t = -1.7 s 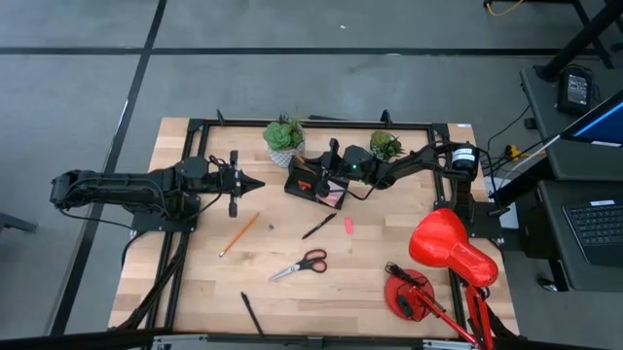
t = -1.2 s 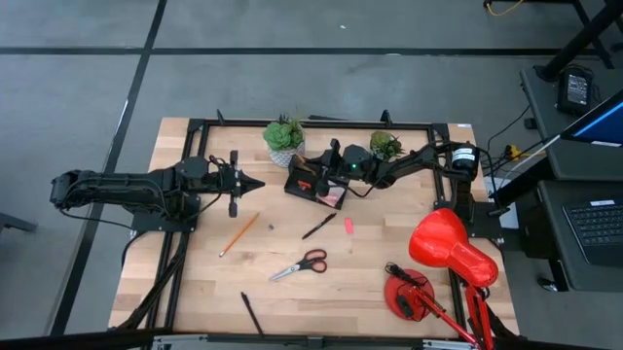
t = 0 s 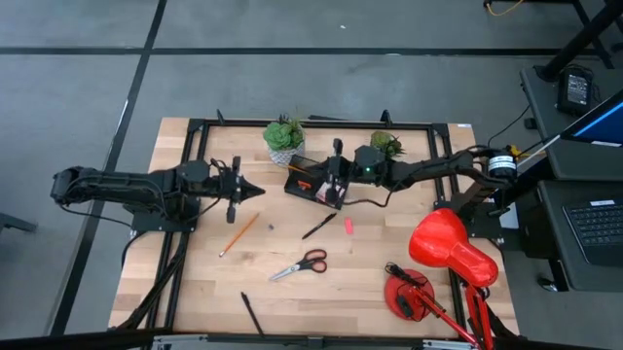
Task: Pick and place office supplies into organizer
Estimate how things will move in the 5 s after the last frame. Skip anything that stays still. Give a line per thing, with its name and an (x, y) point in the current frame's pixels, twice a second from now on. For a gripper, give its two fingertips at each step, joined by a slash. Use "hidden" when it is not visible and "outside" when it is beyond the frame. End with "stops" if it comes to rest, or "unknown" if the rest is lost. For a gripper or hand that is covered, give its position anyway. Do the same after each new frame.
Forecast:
robot's left gripper: (265, 192)/(265, 192) (266, 214)/(266, 214) (251, 228)/(251, 228) (237, 245)/(237, 245) (233, 240)/(236, 244) (232, 239)/(237, 245) (229, 239)/(234, 246) (231, 239)/(236, 245) (228, 243)/(233, 249) stops
robot's right gripper: (306, 168)/(306, 168) (304, 193)/(304, 193) (304, 202)/(304, 201) (305, 200)/(305, 200) stops

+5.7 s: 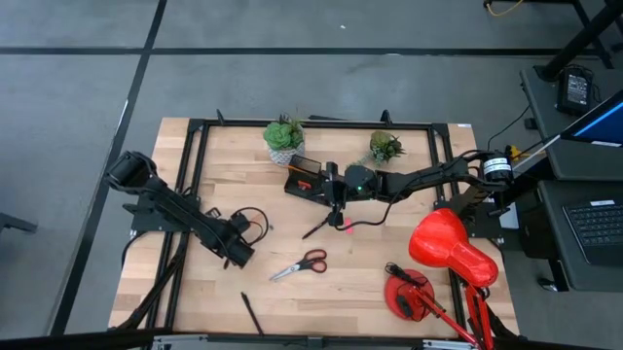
orange pencil: (240, 232) (259, 212) (271, 199) (286, 194) (288, 194) (290, 194) (291, 195) (291, 195) (293, 195) (303, 186) (306, 169)
robot's left gripper: (229, 234)/(230, 236) (247, 218)/(248, 219) (264, 203)/(265, 204) (283, 195)/(283, 197) (287, 193)/(288, 195) (289, 193)/(290, 194) (290, 194)/(290, 196) (290, 195)/(290, 196) (290, 195)/(290, 197) (285, 185)/(286, 190) (274, 181)/(274, 181)
robot's right gripper: (307, 196)/(307, 195) (307, 196)/(307, 196) (303, 206)/(303, 206) (301, 203)/(300, 198) (302, 201)/(300, 192) (302, 204)/(300, 195) (300, 197)/(299, 188) (300, 198)/(299, 188) (299, 195)/(299, 193) (300, 192)/(300, 191) (301, 169)/(301, 168)

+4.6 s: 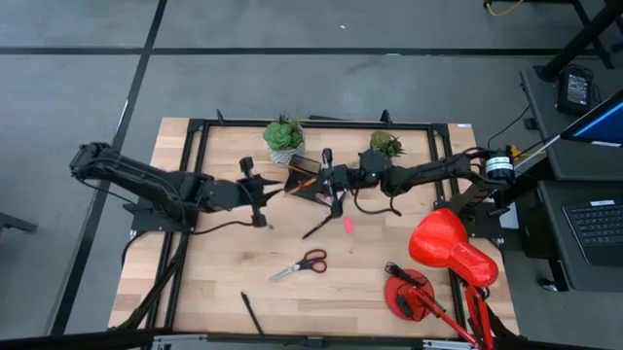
orange pencil: (306, 184) (307, 165) (309, 161) (310, 158) (308, 160) (300, 162) (298, 167) stops
robot's left gripper: (282, 183)/(283, 188) (274, 181)/(274, 181) (270, 176)/(270, 176) (267, 185)/(267, 185) (266, 193)/(266, 193) (266, 193)/(266, 193) (266, 194)/(266, 195) (265, 210)/(265, 210) (271, 218)/(271, 218) (278, 219)/(278, 220) (269, 221)/(270, 227)
robot's right gripper: (300, 188)/(300, 187) (301, 166)/(301, 165) (302, 154)/(302, 153) (305, 154)/(305, 153) (304, 157)/(304, 155) (302, 156)/(304, 150) (302, 169)/(302, 168) (307, 199)/(307, 198) (327, 203)/(327, 203) (340, 205)/(340, 205) (341, 204)/(341, 204)

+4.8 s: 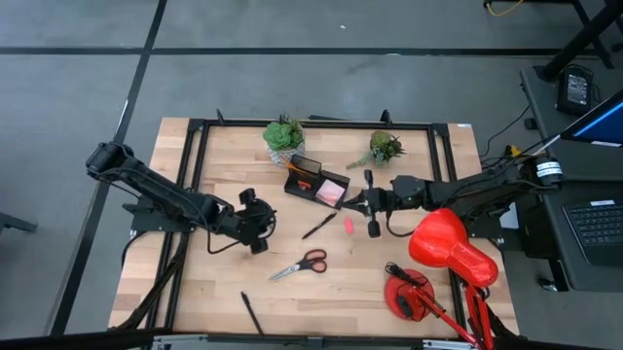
robot's left gripper: (274, 218)/(275, 221) (266, 224)/(268, 233) (266, 229)/(269, 237) (267, 227)/(272, 235) (269, 226)/(274, 233) (269, 223)/(274, 230) (268, 225)/(273, 232) (270, 227)/(272, 231) (270, 227)/(272, 231) (281, 225)/(283, 228) (297, 202)/(299, 206)

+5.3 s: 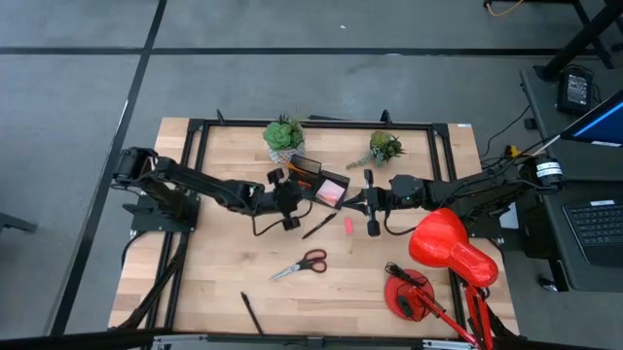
robot's left gripper: (301, 194)/(302, 197) (301, 185)/(303, 188) (305, 184)/(306, 188) (303, 183)/(304, 187) (303, 183)/(305, 189) (285, 200)/(286, 204) (268, 237)/(268, 237) (264, 258)/(264, 258) (265, 287)/(264, 288) (263, 315)/(259, 320) (256, 308)/(249, 316)

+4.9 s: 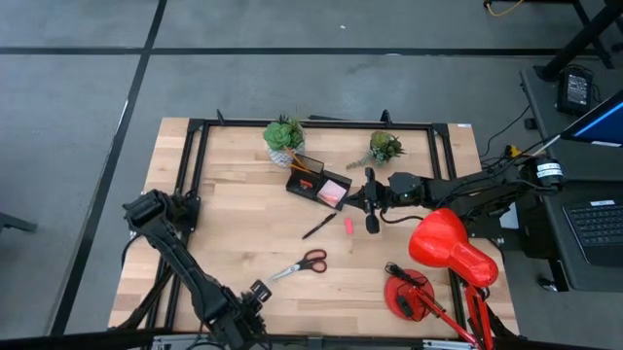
black pen: hidden hidden hidden hidden (255, 304) (258, 291) (267, 254) (272, 235) (280, 211) (293, 181) (301, 171)
robot's left gripper: (257, 310)/(250, 318) (255, 307)/(248, 314) (254, 305)/(247, 312) (251, 308)/(249, 310) (255, 303)/(253, 305) (255, 285)/(254, 286) (267, 252)/(266, 254) (275, 236)/(274, 237) (290, 212)/(289, 214) (303, 177)/(304, 179) (310, 159)/(311, 160)

